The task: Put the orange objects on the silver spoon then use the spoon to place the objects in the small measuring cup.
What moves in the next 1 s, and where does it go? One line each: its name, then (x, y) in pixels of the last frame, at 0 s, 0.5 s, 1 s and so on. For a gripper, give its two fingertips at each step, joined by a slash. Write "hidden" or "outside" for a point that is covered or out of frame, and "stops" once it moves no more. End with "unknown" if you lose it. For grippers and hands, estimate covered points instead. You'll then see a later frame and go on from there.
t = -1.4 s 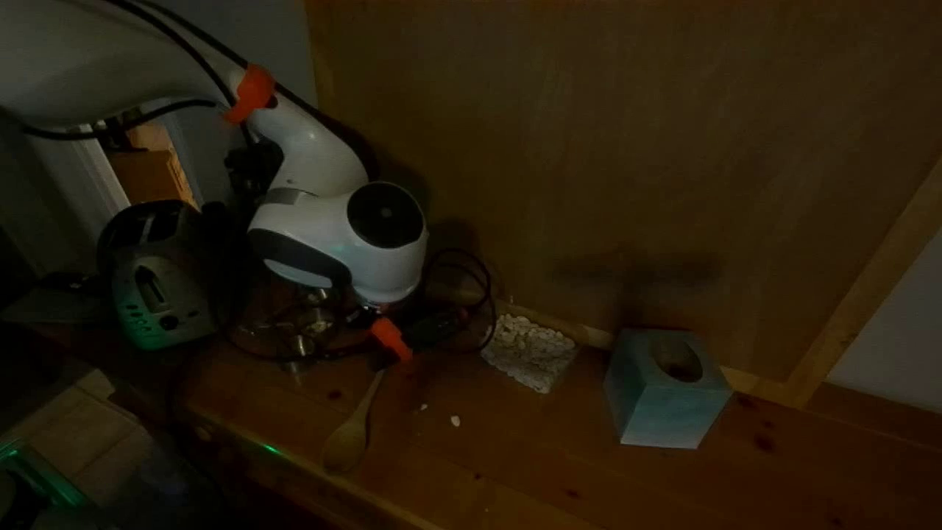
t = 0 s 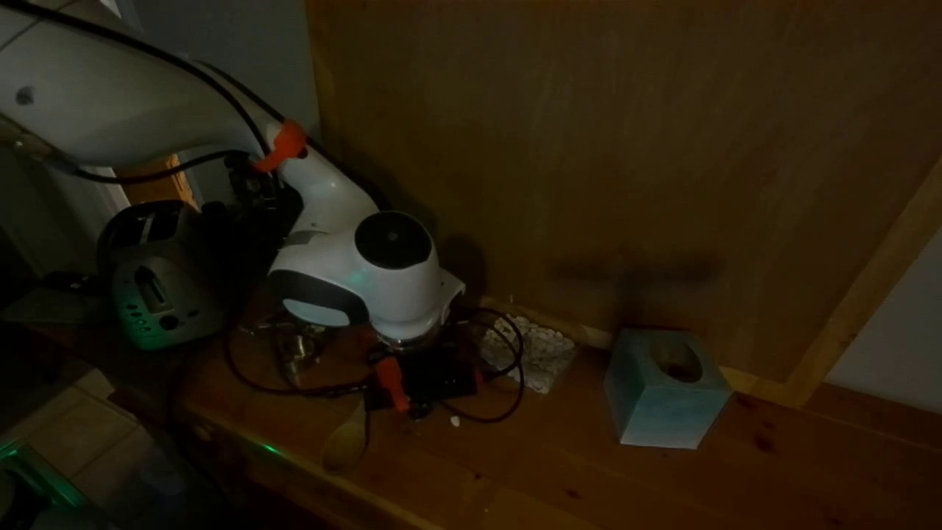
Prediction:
gripper: (427, 375)/(407, 377) (441, 357)/(395, 366) (446, 311)/(392, 327)

